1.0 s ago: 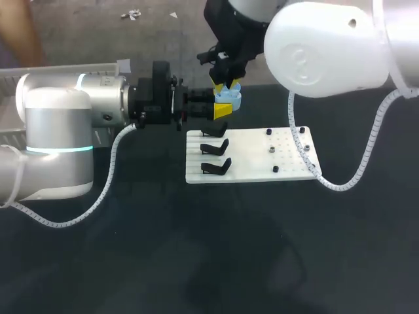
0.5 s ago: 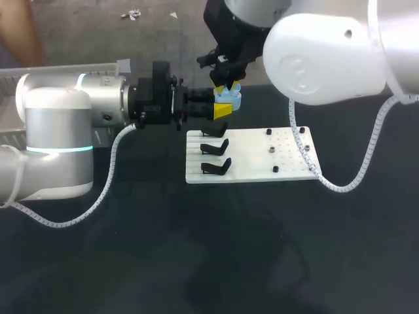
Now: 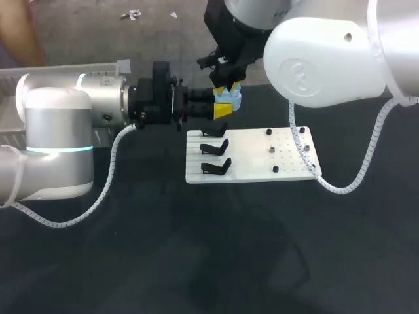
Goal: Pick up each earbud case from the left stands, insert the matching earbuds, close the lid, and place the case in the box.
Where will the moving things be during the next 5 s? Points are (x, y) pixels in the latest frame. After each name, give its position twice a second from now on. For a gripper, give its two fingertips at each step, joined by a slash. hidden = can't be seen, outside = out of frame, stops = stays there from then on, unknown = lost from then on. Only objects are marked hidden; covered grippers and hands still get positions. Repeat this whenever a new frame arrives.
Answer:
light blue earbud case: (228, 97) (228, 98) (228, 98) (228, 98) (228, 98) (228, 98) (228, 97) (228, 97) (228, 98) (228, 99) (194, 71)
robot's left gripper: (231, 100)/(231, 107) (231, 100)/(231, 107) (231, 100)/(231, 107) (231, 100)/(231, 107) (231, 100)/(231, 107) (230, 100)/(231, 107) (231, 100)/(231, 107) (231, 100)/(231, 107) (231, 100)/(231, 107) (231, 100)/(231, 108) (201, 71)/(202, 79)
robot's right gripper: (221, 91)/(228, 88) (221, 92)/(228, 89) (221, 93)/(228, 90) (222, 94)/(228, 91) (221, 94)/(228, 91) (220, 93)/(227, 90) (217, 94)/(229, 89) (219, 70)/(234, 65) (227, 80)/(241, 76) (229, 86)/(245, 82) (240, 81)/(279, 80)

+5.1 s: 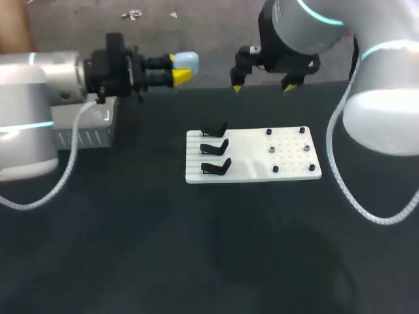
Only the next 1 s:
light blue earbud case: (186, 63) (99, 50) (82, 86)
robot's left gripper: (187, 63)/(189, 71) (99, 52)/(103, 58) (82, 88)/(87, 93)
robot's right gripper: (240, 88)/(283, 88) (232, 123)/(275, 127) (230, 131)/(272, 135)

